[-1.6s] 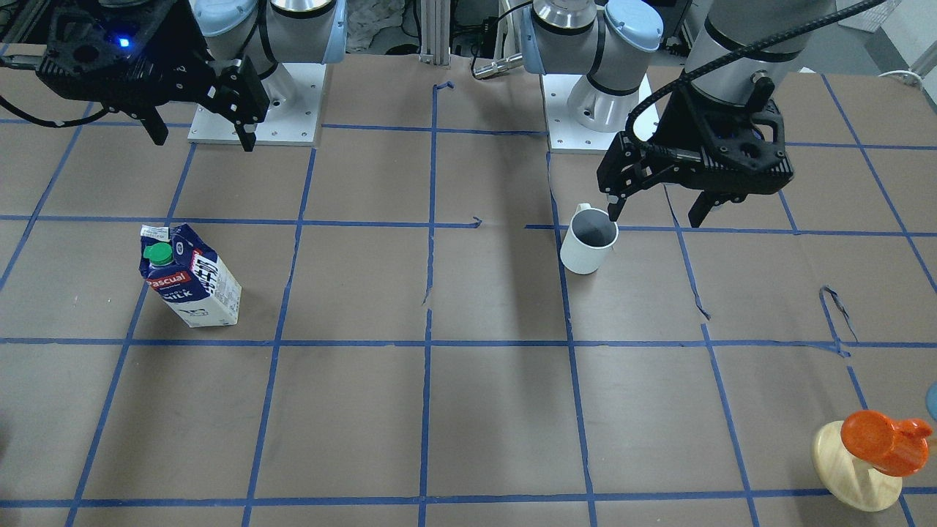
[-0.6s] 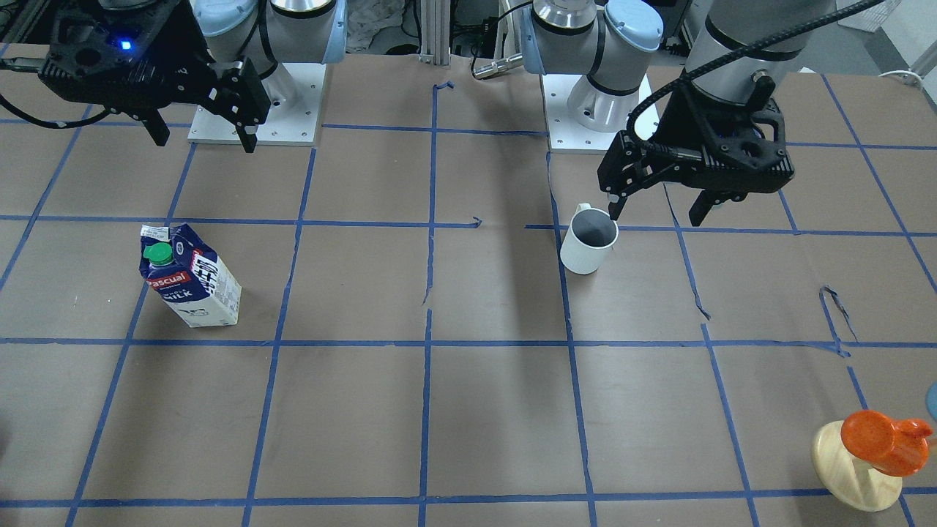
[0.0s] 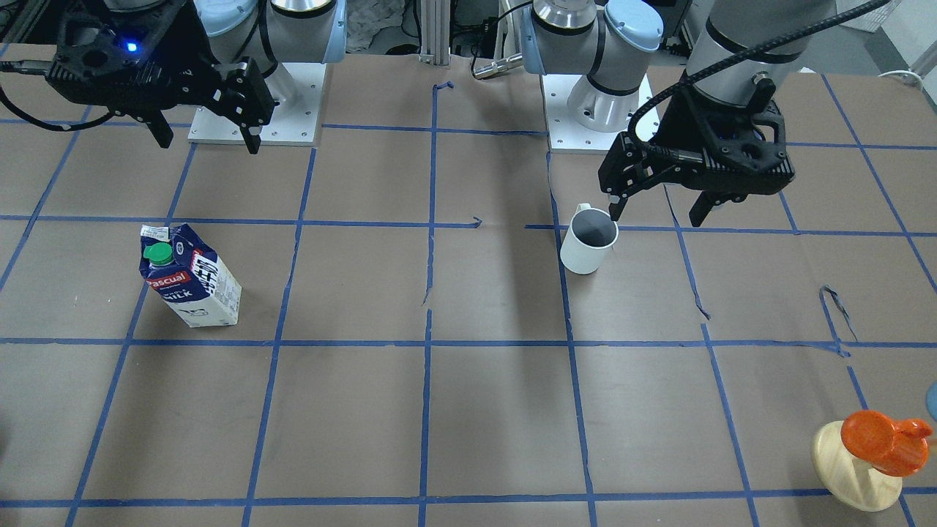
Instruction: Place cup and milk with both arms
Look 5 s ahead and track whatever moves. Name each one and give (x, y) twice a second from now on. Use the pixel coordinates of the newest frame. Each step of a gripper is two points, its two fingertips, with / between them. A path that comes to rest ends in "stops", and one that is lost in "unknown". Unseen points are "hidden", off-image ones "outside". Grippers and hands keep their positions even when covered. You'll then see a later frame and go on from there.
white mug: (589, 242) (589, 242) (589, 242) (589, 242) (589, 242) (589, 242) (589, 242) (589, 242) (585, 247) (580, 255) (552, 291)
robot's left gripper: (689, 221)/(616, 217) (687, 221)/(614, 216) (685, 221)/(613, 216) (682, 217)/(611, 213) (680, 214)/(618, 212) (657, 232)/(604, 232) (642, 228)/(592, 228) (633, 228)/(585, 228) (618, 237)/(591, 237) (599, 247)/(597, 247) (596, 278)/(593, 278)

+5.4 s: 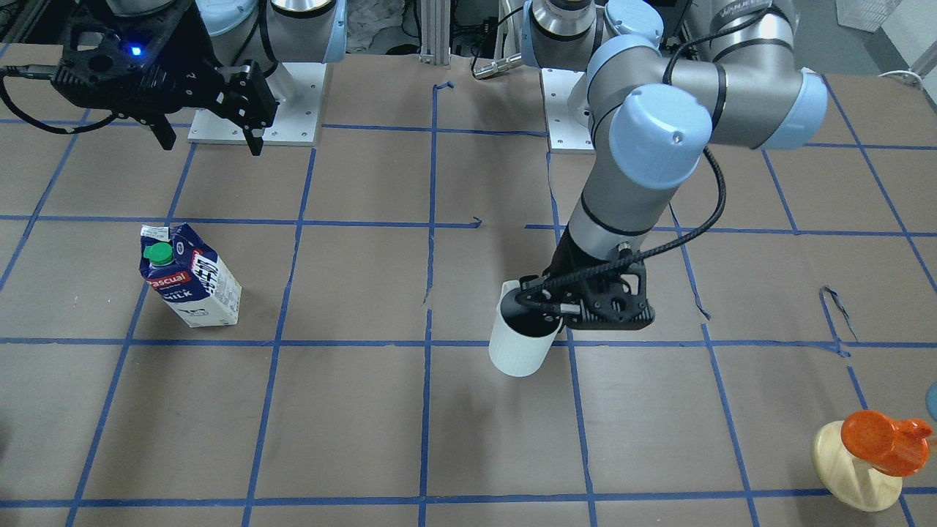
white mug: (523, 329) (470, 378) (446, 401) (444, 406) stops
blue and white milk carton: (192, 277) (192, 277) (192, 277) (192, 277) (192, 277) (192, 277) (222, 308) (255, 343) (287, 378) (318, 390) (349, 395)
robot's left gripper: (556, 326)/(553, 326) (498, 386)/(495, 386) (473, 396)/(470, 396) (471, 403)/(455, 402) (542, 374)/(474, 366) (634, 293)/(558, 286) (660, 265)/(583, 260) (679, 260)/(602, 258) stops
robot's right gripper: (255, 150)/(175, 144) (252, 152)/(172, 146) (225, 185)/(146, 178) (194, 222)/(120, 221) (202, 255)/(137, 259) (199, 258)/(146, 263) (184, 261)/(158, 263) (180, 286)/(155, 287) (269, 353)/(243, 353) (356, 368)/(332, 367) (375, 375)/(352, 375)

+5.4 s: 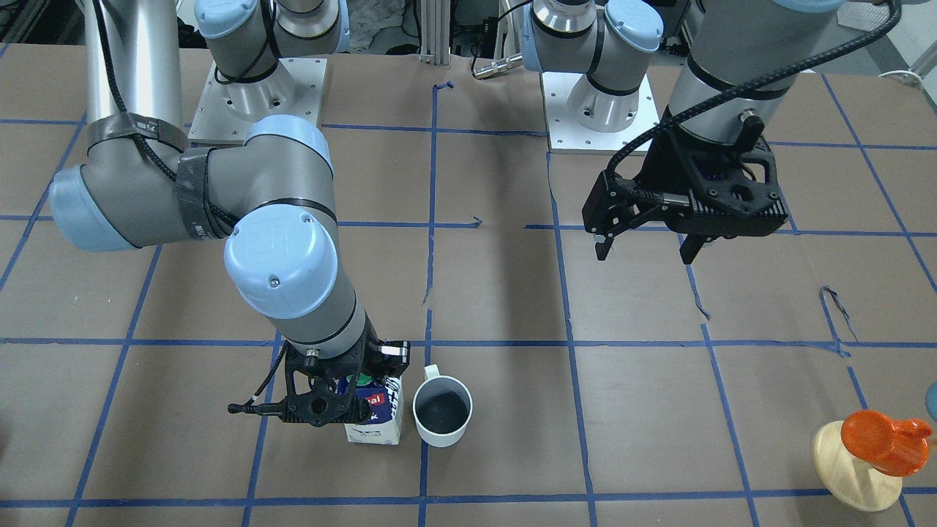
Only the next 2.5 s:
robot's right gripper: (381, 375)/(349, 375) (383, 339)/(312, 339) (313, 211)/(231, 208) (283, 154)/(203, 151) (277, 155)/(196, 152) (242, 163)/(160, 159)

